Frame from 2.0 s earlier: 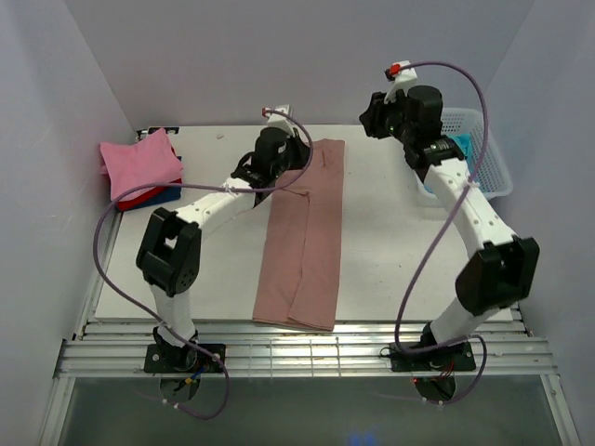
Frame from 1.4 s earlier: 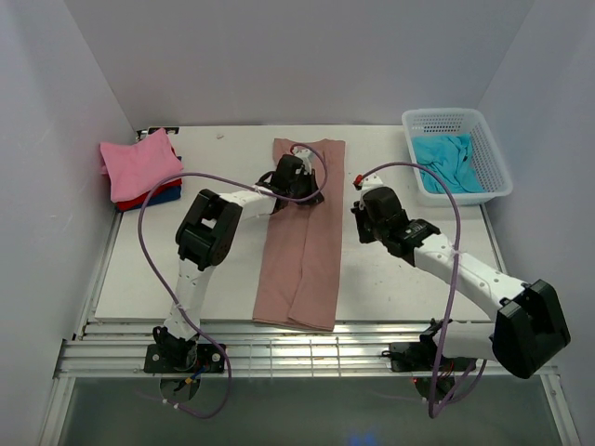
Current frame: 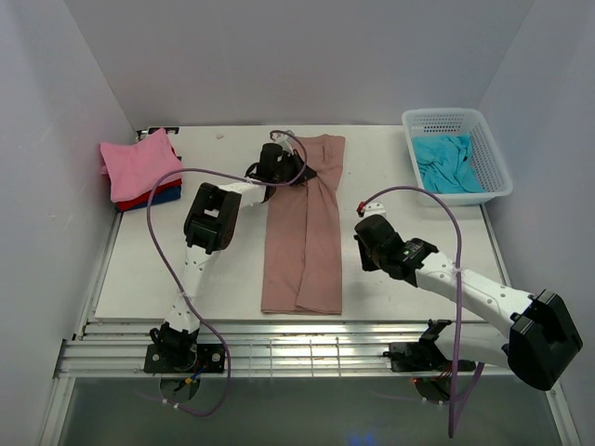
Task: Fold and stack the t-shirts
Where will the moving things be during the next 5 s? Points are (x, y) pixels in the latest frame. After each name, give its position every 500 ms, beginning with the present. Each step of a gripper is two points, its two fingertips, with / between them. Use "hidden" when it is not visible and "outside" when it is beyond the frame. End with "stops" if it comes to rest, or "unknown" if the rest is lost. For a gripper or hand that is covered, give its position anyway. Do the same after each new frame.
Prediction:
dusty pink printed t-shirt: (303, 226) (303, 226) (303, 226) (303, 226) (303, 223) (301, 218) stops
robot's left gripper: (313, 175)/(313, 175) (302, 175)/(302, 175) (297, 137)/(297, 137) (289, 170)/(289, 170) (290, 167)/(290, 167) (284, 161)/(284, 161) (278, 163)/(296, 164) (253, 201)/(279, 199) (247, 264)/(273, 261) (246, 293)/(268, 288) (262, 294)/(278, 290)
robot's right gripper: (366, 257)/(367, 257) (357, 256)/(358, 256) (345, 267)/(345, 267) (339, 273)/(339, 273) (337, 277)/(337, 277) (338, 277)/(338, 277) (334, 277)/(343, 274) (331, 291)/(342, 286) (325, 299)/(336, 294) (320, 301)/(330, 296) (325, 300)/(336, 295)

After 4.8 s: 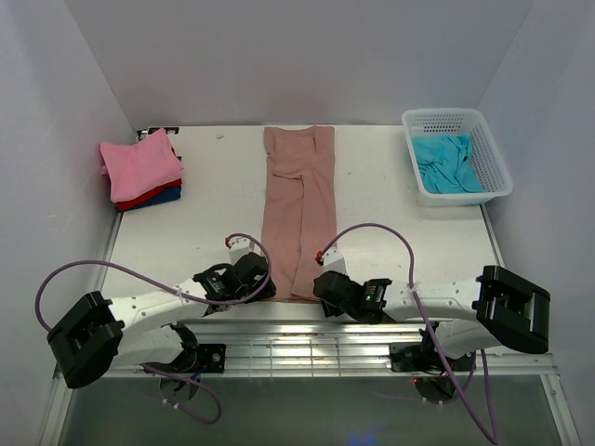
dusty pink printed t-shirt: (298, 215) (298, 215) (298, 215) (298, 215) (299, 212) (299, 203) (299, 193) (300, 186) (301, 179) stops
robot's left gripper: (257, 293)/(275, 289) (264, 296)/(277, 293) (255, 300)/(271, 298) (255, 298)/(264, 296) (261, 295)/(261, 295) (268, 272)/(268, 272) (266, 237)/(266, 237) (278, 209)/(278, 209) (272, 178)/(272, 178) (260, 168)/(282, 164) (299, 164)/(299, 164)
robot's right gripper: (323, 301)/(334, 297) (327, 299)/(337, 295) (328, 300)/(338, 296) (329, 300)/(337, 296) (331, 297)/(331, 297) (323, 271)/(323, 271) (328, 241)/(328, 241) (324, 201)/(324, 201) (327, 175)/(327, 175) (328, 170)/(336, 167) (324, 145)/(324, 145)

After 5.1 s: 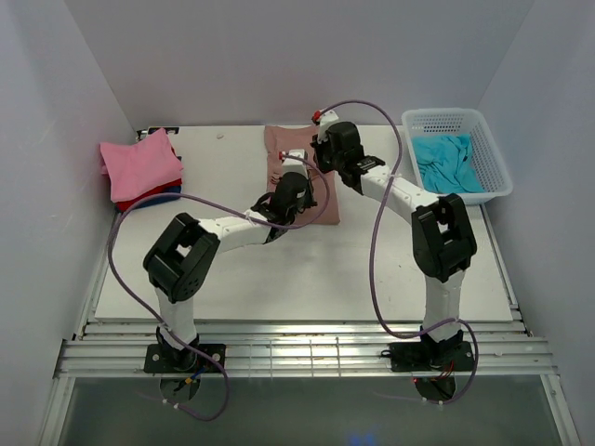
dusty pink printed t-shirt: (301, 176) (301, 176) (301, 188) (304, 205) (305, 212) stops
robot's left gripper: (311, 187)/(311, 187) (304, 211)/(304, 211) (300, 229)/(300, 229) (312, 255)/(312, 255) (287, 214)/(308, 214) (261, 263)/(282, 265) (258, 273)/(278, 274) (258, 263)/(284, 263) (259, 267)/(286, 267) (257, 261)/(282, 259) (262, 259)/(278, 258)
robot's right gripper: (315, 158)/(315, 158) (303, 181)/(303, 181) (302, 189)/(302, 189) (302, 189)/(302, 189) (326, 172)/(335, 169) (344, 249)/(353, 246) (347, 259)/(356, 256) (344, 255)/(355, 253) (338, 260)/(351, 256) (339, 263)/(352, 260) (340, 264)/(351, 261)

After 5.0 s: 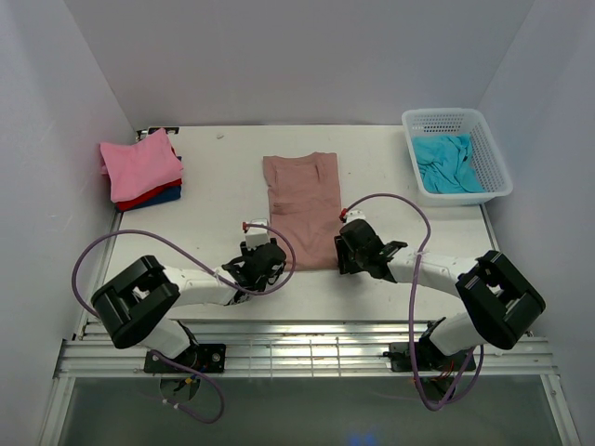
dusty pink printed t-shirt: (305, 212) (304, 213) (301, 214) (297, 204) (298, 190) (299, 179) (296, 175) (295, 168) stops
robot's left gripper: (262, 259)/(277, 258) (274, 260)/(274, 260) (271, 262)/(271, 262) (265, 241)/(265, 241) (266, 204)/(266, 204) (262, 168)/(262, 168) (256, 160)/(256, 160) (262, 150)/(262, 150) (258, 144)/(273, 141) (264, 124)/(273, 123) (308, 181)/(308, 181)
robot's right gripper: (340, 264)/(351, 261) (342, 262)/(343, 262) (343, 262)/(344, 262) (334, 233)/(334, 233) (331, 195)/(331, 195) (328, 157)/(328, 157) (319, 148)/(319, 147) (321, 146)/(321, 146) (324, 149)/(332, 148) (331, 148)/(341, 146) (331, 179)/(331, 179)

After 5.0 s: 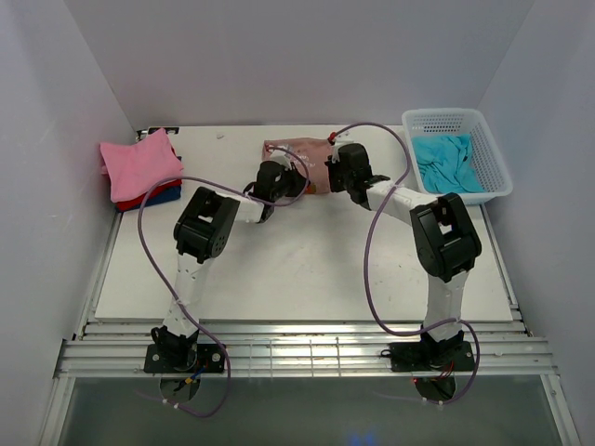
dusty pink printed t-shirt: (297, 166) (296, 167) (295, 169) (296, 169) (299, 178) (301, 212) (304, 226) stops
robot's left gripper: (308, 182)/(308, 182) (304, 189)/(304, 189) (310, 219)/(310, 219) (280, 175)/(306, 178) (253, 180)/(283, 181) (245, 205)/(274, 205) (262, 211)/(290, 212) (266, 207)/(293, 207) (255, 196)/(283, 195) (254, 232)/(281, 227) (259, 240)/(282, 233)
robot's right gripper: (332, 178)/(332, 178) (319, 166)/(319, 166) (316, 181)/(316, 181) (290, 153)/(290, 153) (295, 178)/(295, 178) (300, 215)/(300, 215) (301, 214)/(304, 213) (307, 206)/(309, 205) (317, 209)/(320, 208) (313, 226)/(316, 224) (313, 230)/(316, 229)

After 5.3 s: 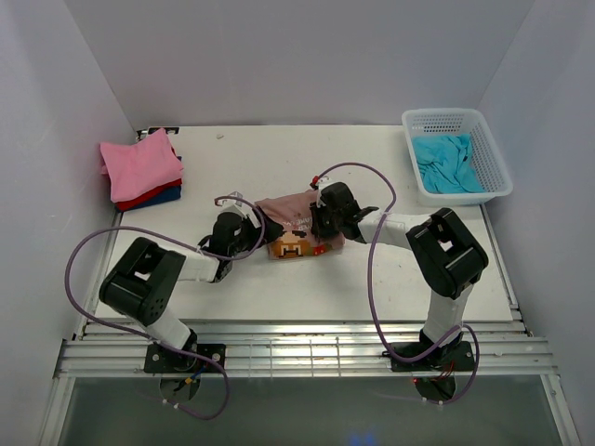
dusty pink printed t-shirt: (301, 226) (303, 224) (305, 222) (304, 218) (277, 199) (211, 174) (183, 163) (157, 152) (138, 149) (136, 158) (138, 160)
robot's left gripper: (262, 235)/(282, 228) (278, 230)/(294, 222) (291, 220)/(306, 214) (296, 214)/(297, 214) (262, 191)/(263, 191) (205, 165)/(205, 165) (185, 133)/(186, 133) (140, 125)/(140, 125) (122, 141)/(123, 141) (110, 167)/(131, 164) (79, 88)/(114, 75)
robot's right gripper: (313, 230)/(316, 229) (313, 230)/(315, 229) (313, 230)/(315, 229) (317, 234)/(321, 232) (333, 230)/(338, 227) (335, 240)/(341, 237) (332, 243)/(338, 240) (330, 246)/(335, 243) (325, 251)/(330, 248) (327, 250)/(333, 247) (333, 251)/(340, 247)

